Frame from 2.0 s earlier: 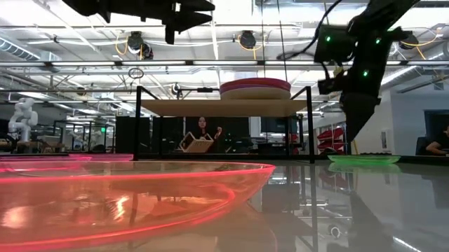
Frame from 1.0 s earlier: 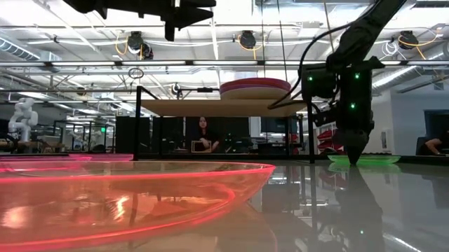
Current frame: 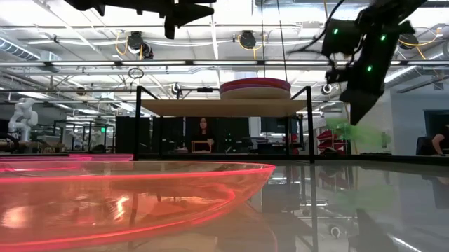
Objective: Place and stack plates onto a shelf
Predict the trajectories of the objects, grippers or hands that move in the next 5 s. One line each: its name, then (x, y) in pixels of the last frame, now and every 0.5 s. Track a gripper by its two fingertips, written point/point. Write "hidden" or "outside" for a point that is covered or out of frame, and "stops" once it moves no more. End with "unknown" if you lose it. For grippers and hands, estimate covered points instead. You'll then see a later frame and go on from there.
green translucent plate: (354, 132) (335, 100) (294, 69) (231, 63) (189, 77) (185, 95) (185, 96) stops
robot's left gripper: (214, 10)/outside (213, 10)/outside outside outside outside outside outside outside (176, 4)/outside (158, 42)/(163, 38) (128, 73)/(133, 73)
robot's right gripper: (355, 123)/(355, 123) (333, 90)/(333, 90) (291, 55)/(291, 55) (229, 52)/(229, 52) (191, 71)/(191, 71) (188, 92)/(188, 92) (189, 89)/(189, 89) (187, 88)/(189, 86) (199, 49)/(200, 46) (269, 2)/(267, 4) (295, 2)/(292, 7)

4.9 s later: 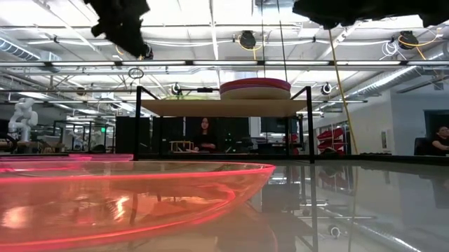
robot's left gripper: (138, 59)/(145, 58) (102, 115)/(105, 120) (86, 146)/(89, 151) (69, 157)/(68, 159) (87, 141)/(84, 140) (65, 153)/(58, 150) (61, 161)/(54, 158) (60, 160)/(57, 159) (60, 160)/(56, 160) (57, 160)/(57, 160) (86, 137)/(85, 137)
robot's right gripper: (292, 4)/(290, 8) outside outside outside/(298, 2) (301, 1)/(297, 6) (301, 4)/(298, 8) (301, 4)/(298, 8) (301, 4)/(298, 8) (301, 4)/(298, 9) (299, 11)/(295, 15) (299, 11)/(295, 15)

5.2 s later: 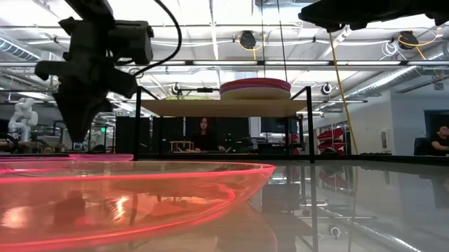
pink translucent plate: (34, 164) (34, 164) (37, 125) (45, 164) (47, 165) (49, 165) (49, 165) (50, 165) (51, 164) (105, 82) (156, 54)
robot's left gripper: (79, 143)/(77, 142) (67, 154)/(63, 153) (53, 169)/(48, 168) (80, 156)/(77, 155) (93, 106)/(87, 104) outside (22, 148)/(10, 155) (22, 157)/(11, 164) (3, 175)/(0, 178) (72, 94)/(72, 94) (151, 46)/(151, 46)

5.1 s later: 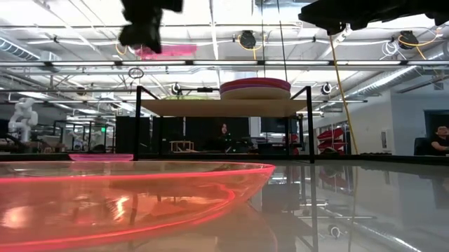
pink translucent plate: (166, 51) (199, 73) (187, 88) (185, 93) (184, 97) stops
robot's left gripper: (159, 53)/(159, 53) (194, 71)/(194, 72) (181, 85)/(181, 85) (178, 98)/(178, 99) (180, 93)/(179, 97) (187, 40)/(188, 42) (172, 3)/outside (159, 13)/(161, 3) (158, 12)/(160, 2) (158, 14)/(161, 4) (158, 16)/(161, 6)
robot's right gripper: (299, 10)/(295, 15) (299, 11)/(295, 16) (299, 10)/(295, 16) (299, 13)/(296, 18) (300, 13)/(296, 18) (300, 13)/(296, 18) (315, 13)/(304, 18) (295, 56)/(277, 54) (274, 134)/(248, 115) (245, 145)/(220, 122) (246, 136)/(231, 123)

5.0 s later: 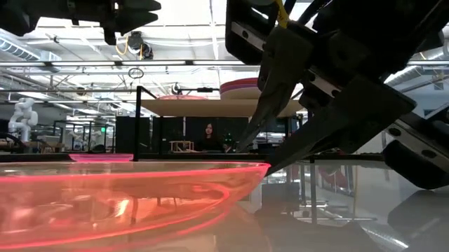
orange translucent plate: (114, 200) (110, 201) (94, 200) (59, 200) (58, 198) (58, 201) (61, 174) (66, 127) (144, 74) (185, 67) (185, 76)
robot's left gripper: (158, 16)/(161, 6) (158, 16)/(161, 6) (158, 16)/(161, 6) (159, 18)/(162, 9) (159, 18)/(162, 8) (159, 20)/(162, 10) (159, 22)/(162, 12) (159, 22)/(162, 12) (159, 19)/(162, 8) (155, 4)/outside (156, 10)/outside
robot's right gripper: (246, 136)/(231, 123) (243, 139)/(228, 126) (232, 136)/(218, 125) (195, 140)/(195, 140) (197, 97)/(186, 86) (203, 118)/(170, 83) (179, 171)/(152, 144) (172, 137)/(172, 137) (186, 66)/(186, 66) (200, 70)/(200, 70) (193, 75)/(193, 75)

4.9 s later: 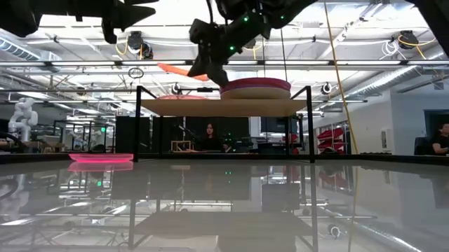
orange translucent plate: (185, 72) (187, 90) (186, 95) (184, 98) stops
robot's left gripper: (156, 9)/outside (156, 10)/outside (156, 10)/outside (158, 19)/(161, 9) (158, 42)/(164, 37) (159, 43)/(165, 40) (137, 84)/(141, 85) (110, 123)/(113, 129) (98, 149)/(99, 156) (102, 153)/(104, 159) (98, 158)/(99, 162)
robot's right gripper: (193, 72)/(193, 72) (194, 80)/(194, 79) (194, 85)/(194, 81) (199, 74)/(199, 67) (253, 53)/(248, 50) (307, 30)/(300, 31) outside/(320, 3) outside/(320, 3) outside/(321, 5) (330, 4)/(321, 10) (330, 5)/(321, 10)

